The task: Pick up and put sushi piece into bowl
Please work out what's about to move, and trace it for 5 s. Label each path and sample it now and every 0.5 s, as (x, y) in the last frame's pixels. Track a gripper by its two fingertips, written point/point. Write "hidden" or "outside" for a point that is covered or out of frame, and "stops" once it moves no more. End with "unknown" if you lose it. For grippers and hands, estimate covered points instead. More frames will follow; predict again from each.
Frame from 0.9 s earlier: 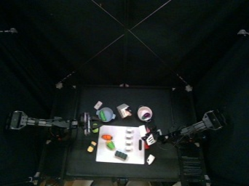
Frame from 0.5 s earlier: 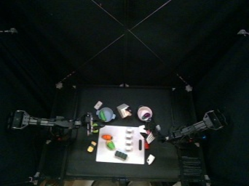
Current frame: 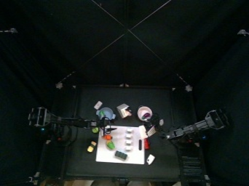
white sushi piece: (129, 131) (129, 131) (129, 131) (129, 131) (129, 131) (129, 131) (126, 130) (118, 127) (112, 124) (110, 119) (108, 115)
robot's left gripper: (115, 122)/(115, 130) (125, 123)/(125, 131) (129, 123)/(128, 131) (130, 125)/(129, 133) (131, 127)/(130, 135) (132, 127)/(131, 134) (132, 127)/(132, 133) (125, 126)/(125, 131) (112, 120)/(112, 125) (108, 112)/(109, 117) (109, 112)/(110, 119)
robot's right gripper: (142, 125)/(147, 120) (144, 122)/(150, 117) (144, 123)/(149, 119) (144, 123)/(150, 119) (144, 123)/(150, 119) (144, 123)/(149, 119) (144, 124)/(149, 119) (143, 124)/(148, 119) (140, 128)/(145, 123) (139, 129)/(143, 124) (138, 129)/(142, 123)

